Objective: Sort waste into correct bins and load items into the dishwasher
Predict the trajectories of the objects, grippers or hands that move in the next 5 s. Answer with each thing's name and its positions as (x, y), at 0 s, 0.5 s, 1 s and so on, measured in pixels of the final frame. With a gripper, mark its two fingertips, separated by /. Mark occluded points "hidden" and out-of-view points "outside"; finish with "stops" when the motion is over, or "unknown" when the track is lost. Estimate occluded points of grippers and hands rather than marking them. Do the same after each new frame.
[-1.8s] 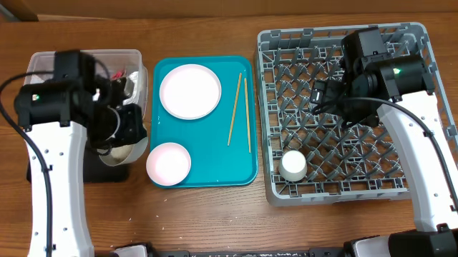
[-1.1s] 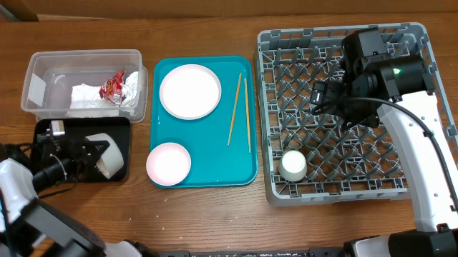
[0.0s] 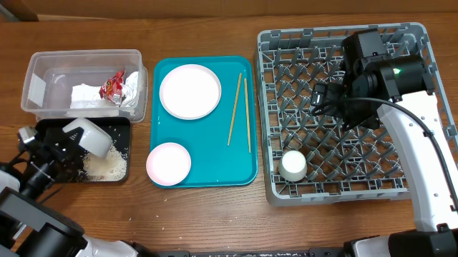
grey bowl: (89, 138) (87, 138) (86, 138) (80, 132) (152, 106) (205, 130) (206, 139) stops
robot's left gripper: (81, 130)/(81, 130) (76, 130)/(76, 130) (76, 129)/(76, 129) (80, 122)/(80, 122) (173, 108)/(173, 108) (224, 136)/(224, 136) (223, 145)/(223, 145) (216, 142)/(231, 146) (169, 85)/(196, 85) (96, 79)/(139, 68) (95, 78)/(139, 67)
robot's right gripper: (313, 110)/(352, 117) (313, 110)/(352, 117) (313, 110)/(352, 117) (313, 110)/(352, 117) (312, 110)/(352, 117) (312, 108)/(352, 115) (312, 108)/(352, 115) (312, 108)/(352, 115) (270, 103)/(307, 105) (221, 135)/(248, 129) (216, 135)/(230, 132)

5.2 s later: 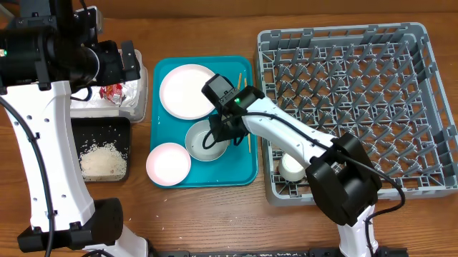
grey bowl: (207, 141) (208, 140) (217, 146) (263, 86) (309, 26) (296, 43) (293, 49) (298, 47) (292, 51) (284, 65) (278, 76)
robot's right gripper: (220, 135)/(231, 132) (227, 139)/(234, 137) (238, 144)/(238, 144) (293, 77)/(293, 77) (325, 30)/(326, 30) (314, 47)/(314, 47) (303, 47)/(303, 47) (314, 46)/(314, 46) (306, 50)/(309, 49) (274, 60)/(286, 53) (261, 65)/(280, 58)

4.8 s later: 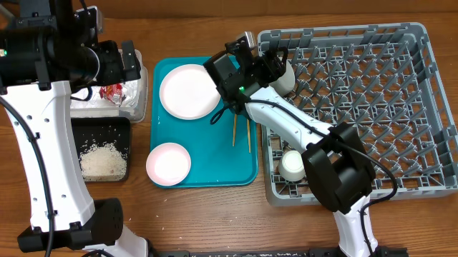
pink bowl: (168, 163) (168, 163) (168, 163) (171, 162) (225, 131) (279, 101) (301, 93) (305, 97) (300, 105) hidden hidden
robot's right gripper: (271, 60)/(287, 53) (219, 95)/(246, 85) (195, 152)/(213, 149) (193, 159)/(207, 158) (219, 160)/(219, 160) (307, 101)/(307, 101) (321, 90)/(321, 89) (318, 92)/(318, 92) (311, 99)/(312, 98) (290, 121)/(307, 105) (271, 95)/(303, 85)

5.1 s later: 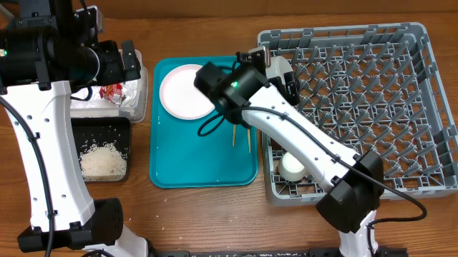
pink plate: (190, 91) (190, 91) (190, 91) (192, 95) hidden hidden (333, 37) (327, 51) (324, 61) (319, 69) (320, 68)
robot's right gripper: (263, 93)/(297, 85) (202, 82)/(230, 82) (209, 109)/(223, 110) (223, 118)/(224, 119) (229, 113)/(229, 113) (307, 47)/(307, 47) (374, 31)/(374, 31) (363, 44)/(364, 44) (360, 54)/(360, 54) (328, 58)/(349, 54) (292, 47)/(324, 45)

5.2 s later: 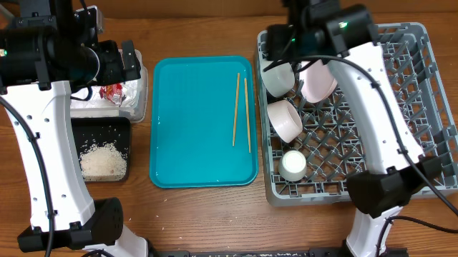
wooden chopstick: (236, 109) (236, 109) (236, 109) (236, 111) (246, 101) (278, 81) (318, 109) (314, 125) (308, 128) stops
robot's right gripper: (260, 53)/(283, 53) (223, 106)/(240, 105) (230, 119)/(242, 118) (235, 122)/(235, 122) (237, 109)/(237, 109) (279, 84)/(279, 84) (325, 116)/(325, 116) (318, 130)/(331, 129) (259, 91)/(276, 88) (229, 115)/(245, 112) (241, 120)/(255, 117)

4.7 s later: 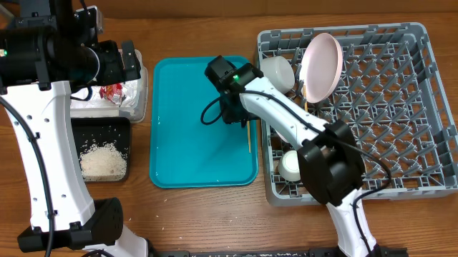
wooden chopstick: (248, 115) (248, 115) (248, 115) (249, 115) (249, 116) (250, 116) (255, 108) (260, 101) (269, 90) (307, 109) (321, 121)
robot's right gripper: (236, 117)/(251, 114) (240, 119)/(255, 116) (234, 117)/(247, 114) (235, 118)/(248, 115) (236, 119)/(249, 116) (239, 119)/(252, 115) (234, 122)/(241, 120) (240, 118)/(240, 118) (270, 88)/(270, 88) (308, 106)/(309, 106) (322, 123)/(322, 123)

